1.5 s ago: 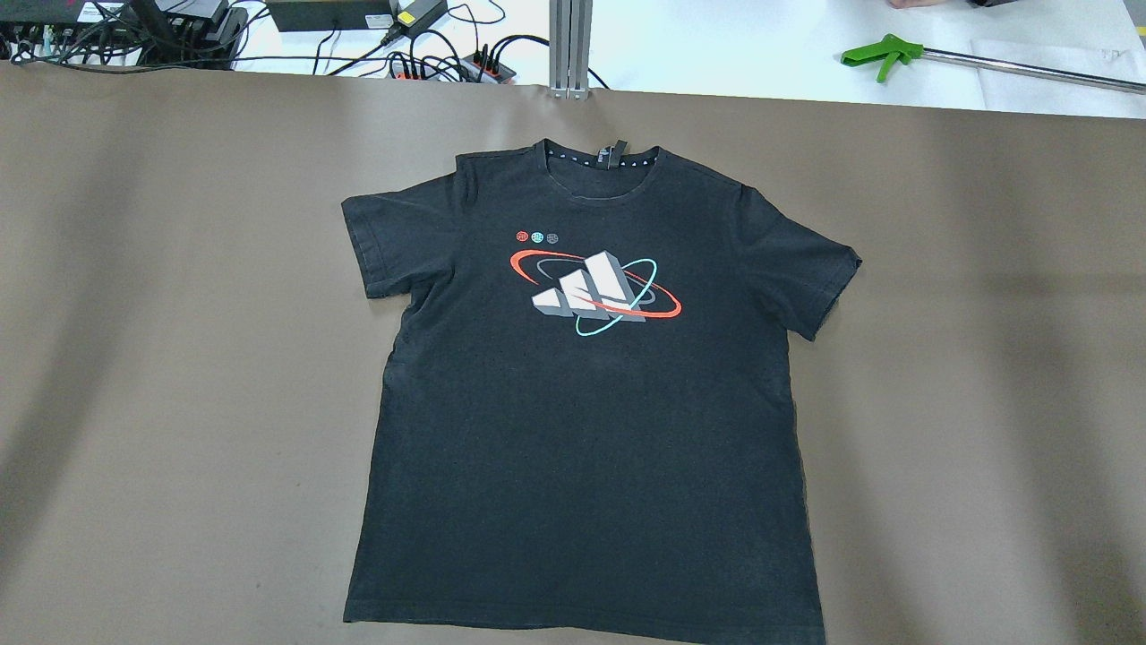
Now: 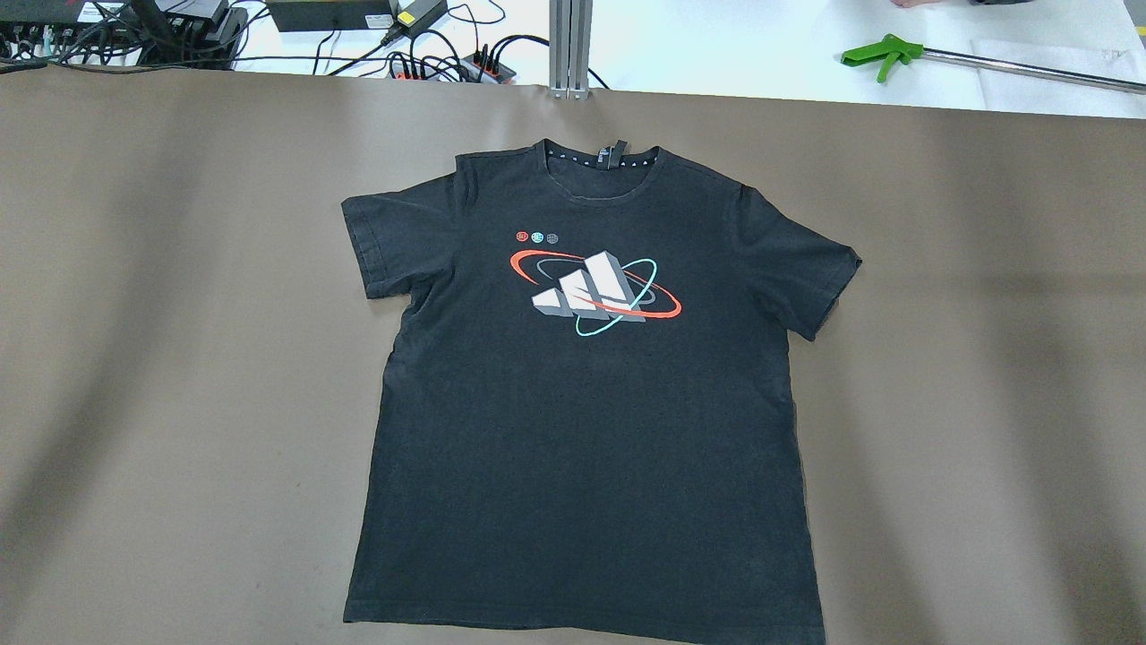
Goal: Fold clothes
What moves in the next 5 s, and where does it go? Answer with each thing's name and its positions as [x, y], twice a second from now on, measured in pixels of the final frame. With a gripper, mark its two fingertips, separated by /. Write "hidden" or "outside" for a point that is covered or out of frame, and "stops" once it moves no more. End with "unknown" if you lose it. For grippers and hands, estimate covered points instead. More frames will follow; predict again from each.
robot's left gripper: outside [14, 94]/[86, 117] [149, 112]/[210, 119] [241, 121]/[298, 120] [274, 121]/[330, 118] [284, 115]/[340, 112] stops
robot's right gripper: outside outside [1051, 235]/[1116, 221] [939, 248]/[997, 242] [886, 242]/[941, 236] [830, 253]/[883, 250] [828, 267]/[880, 265] [821, 271]/[872, 269] [819, 273]/[867, 271] [829, 271]/[838, 271] [804, 253]/[806, 253]

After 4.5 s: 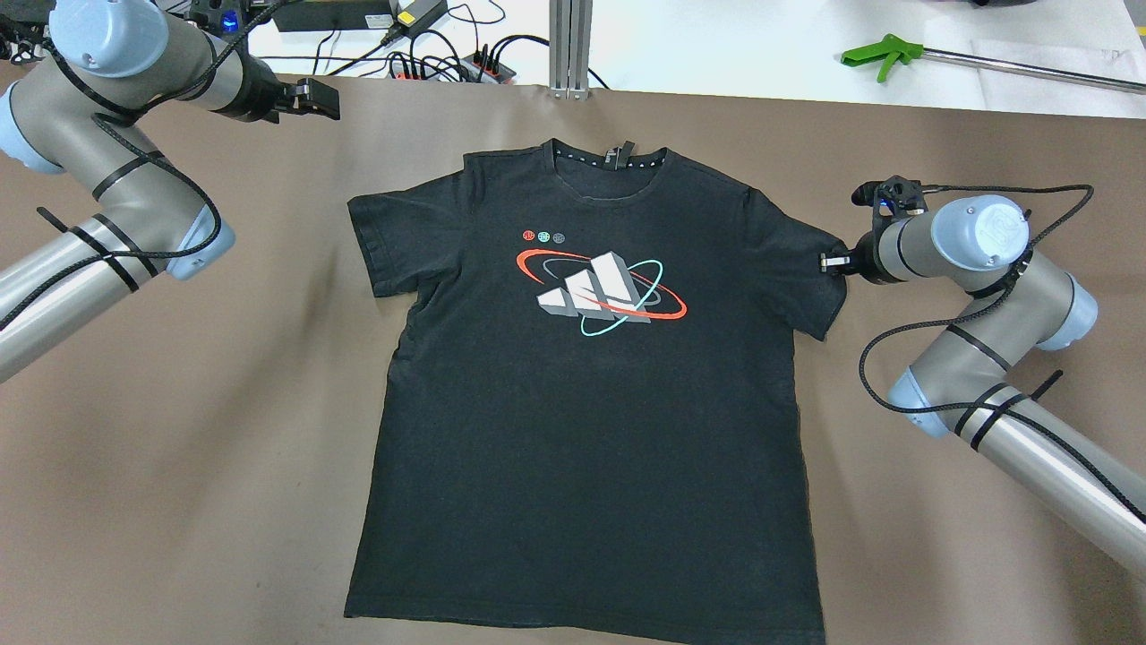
robot's left gripper: [281, 116]/[337, 113] [282, 115]/[339, 112] [284, 115]/[340, 112] [298, 107]/[354, 104] [305, 102]/[361, 98] [327, 142]/[382, 142] [334, 187]/[388, 195] [322, 206]/[374, 218] [340, 225]/[386, 236] [365, 222]/[388, 228] [392, 200]/[394, 200]
robot's right gripper: [829, 271]/[837, 270] [803, 251]/[804, 251] [727, 214]/[729, 214] [672, 241]/[683, 241] [651, 240]/[705, 239] [683, 213]/[737, 216] [720, 209]/[775, 215] [730, 216]/[785, 222] [735, 221]/[790, 227] stops

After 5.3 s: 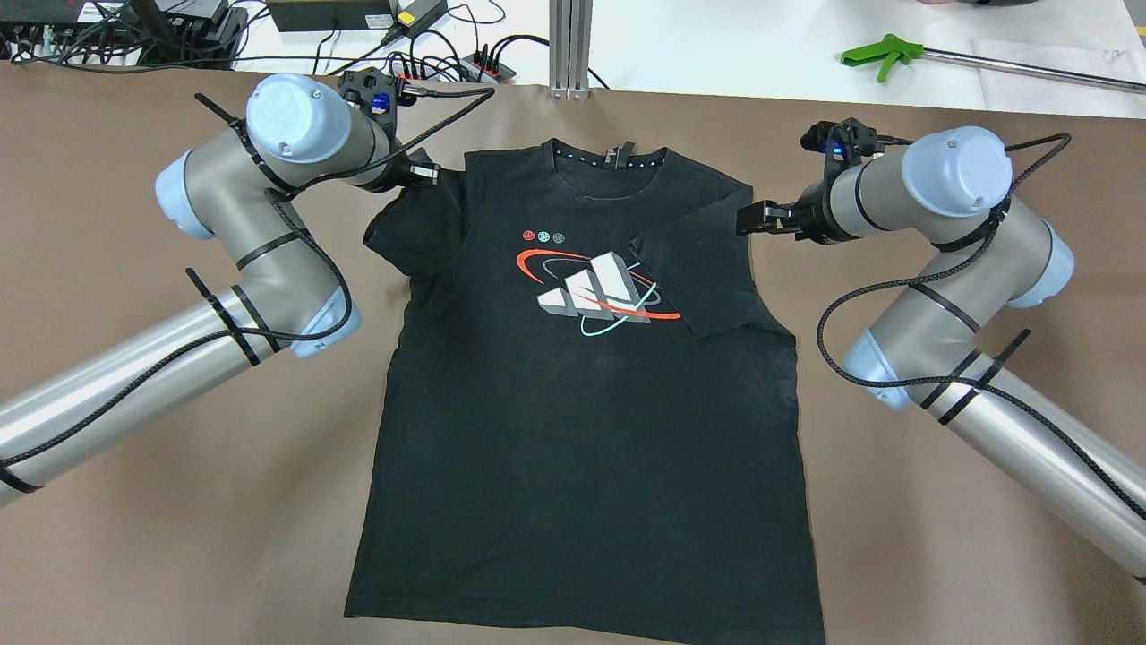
robot's left gripper: [415, 182]/[417, 183] [504, 223]/[506, 223] [529, 231]/[531, 231] [527, 227]/[551, 225] [497, 209]/[554, 206] [487, 217]/[541, 215] [504, 220]/[539, 218] [535, 216]/[536, 216] [558, 204]/[558, 203] [553, 202]/[567, 200] [549, 193]/[606, 183]

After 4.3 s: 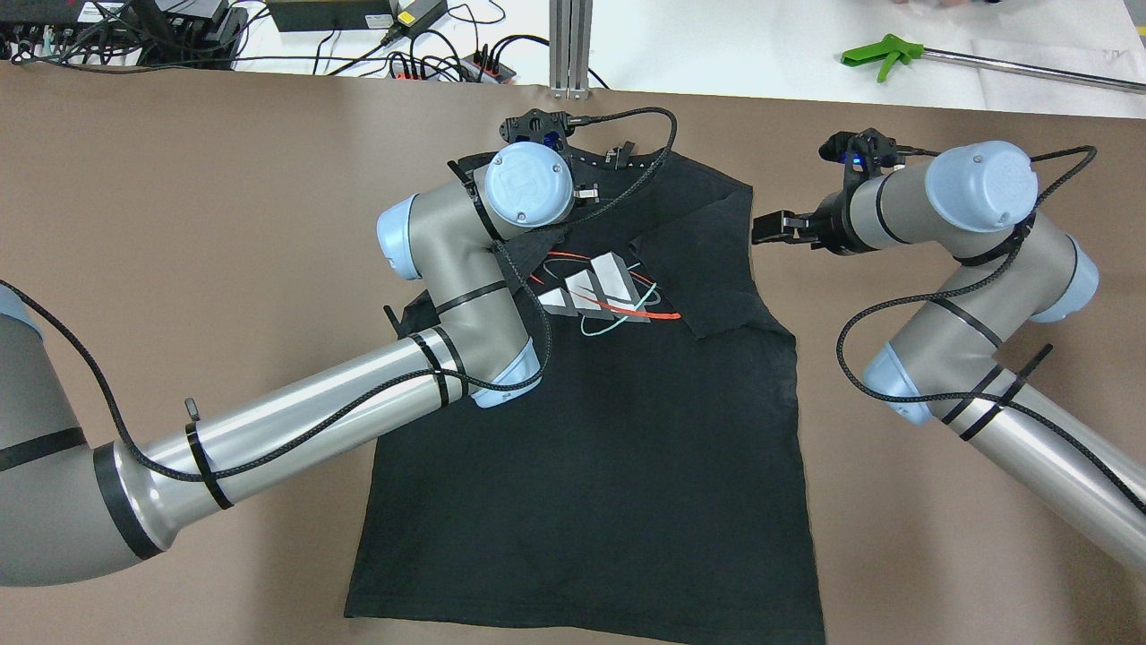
robot's left gripper: [557, 203]/[559, 202] [551, 196]/[592, 189] [536, 207]/[596, 195] [450, 271]/[510, 258] [410, 366]/[474, 347] [403, 425]/[468, 408] [394, 429]/[459, 414] [390, 428]/[455, 415] [389, 421]/[454, 409] stops
robot's right gripper: [755, 238]/[810, 243] [756, 240]/[810, 245] [765, 248]/[820, 253] [823, 284]/[875, 291] [916, 374]/[966, 382] [923, 475]/[969, 487] [845, 541]/[895, 552] [800, 570]/[850, 583] [781, 598]/[833, 609] [777, 621]/[829, 631] [785, 627]/[830, 635]

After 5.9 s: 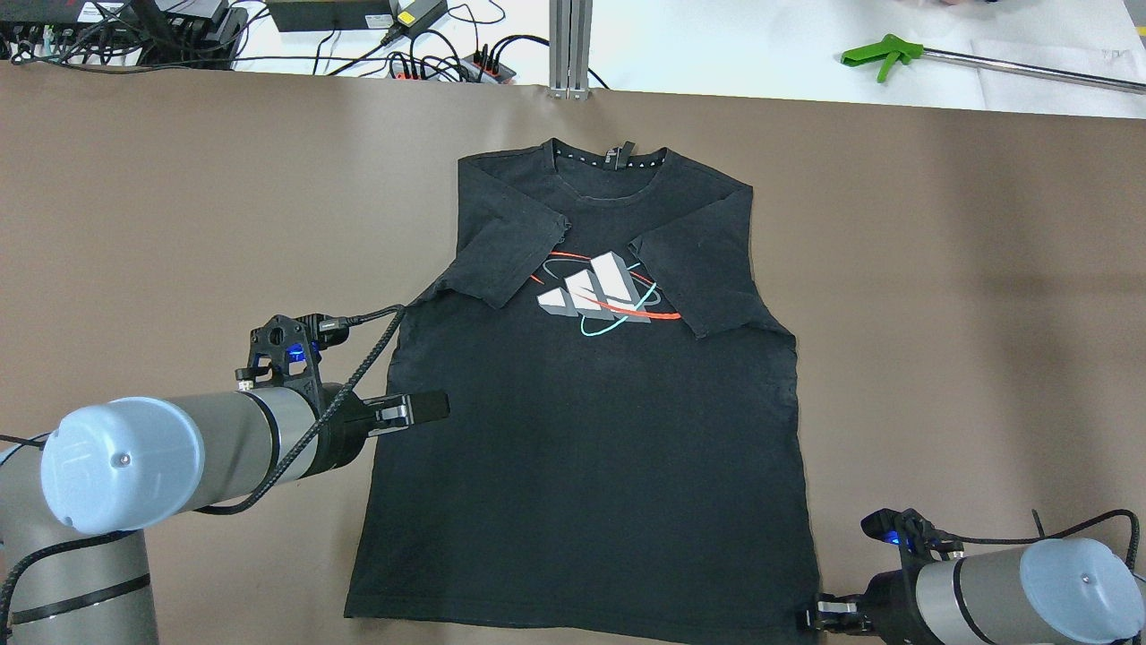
black printed T-shirt: [593, 407] [593, 405] [591, 403] [591, 403] [591, 403] [591, 403] [592, 403] [592, 404] [594, 417] [610, 449] [604, 453]
robot's left gripper: [381, 415]/[447, 403] [380, 434]/[445, 423] [341, 497]/[399, 492] [331, 544]/[390, 544] [339, 580]/[398, 584] [343, 596]/[402, 601] [358, 591]/[398, 595] [385, 590]/[388, 591] [378, 601]/[381, 601] outside outside
robot's right gripper: [798, 623]/[800, 623] [796, 611]/[798, 611] [796, 584]/[798, 585] [794, 581]/[796, 581] [792, 580]/[794, 580] [790, 578]/[792, 579] [790, 576]/[791, 576] [790, 576]/[792, 576] [813, 591]/[815, 592] outside outside

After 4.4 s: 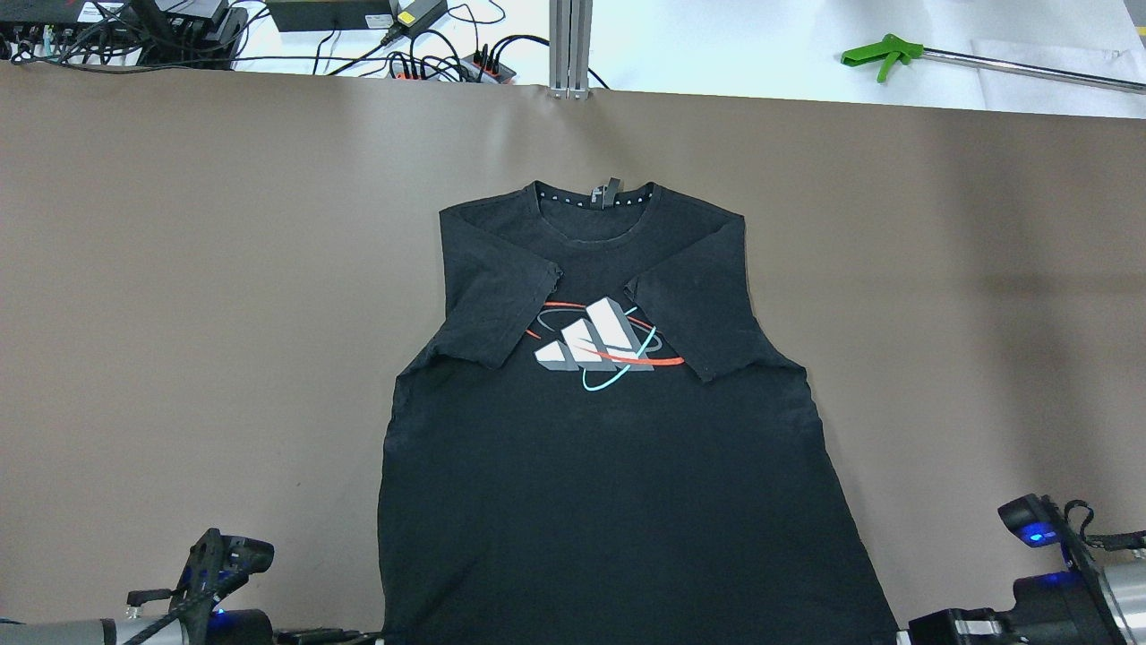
black printed T-shirt: [611, 448] [606, 452] [601, 456] [598, 410] [595, 393] [591, 381] [588, 370] [584, 358] stops
robot's left gripper: [404, 638]/[407, 638] outside [380, 585]/[382, 585] [413, 398]/[415, 397] [397, 330]/[400, 329] [396, 297]/[398, 295] [384, 253]/[386, 251] [400, 228]/[403, 227] [409, 221]/[412, 220] [398, 225]/[424, 212] [379, 210]/[430, 182]
robot's right gripper: [869, 643]/outside outside [852, 579]/[853, 580] [829, 444]/[830, 445] [812, 355]/[813, 356] [808, 306]/[809, 307] [812, 291]/[813, 292] [798, 275]/[799, 276] [794, 272]/[795, 273] [787, 267]/[808, 281] [779, 267]/[822, 295]

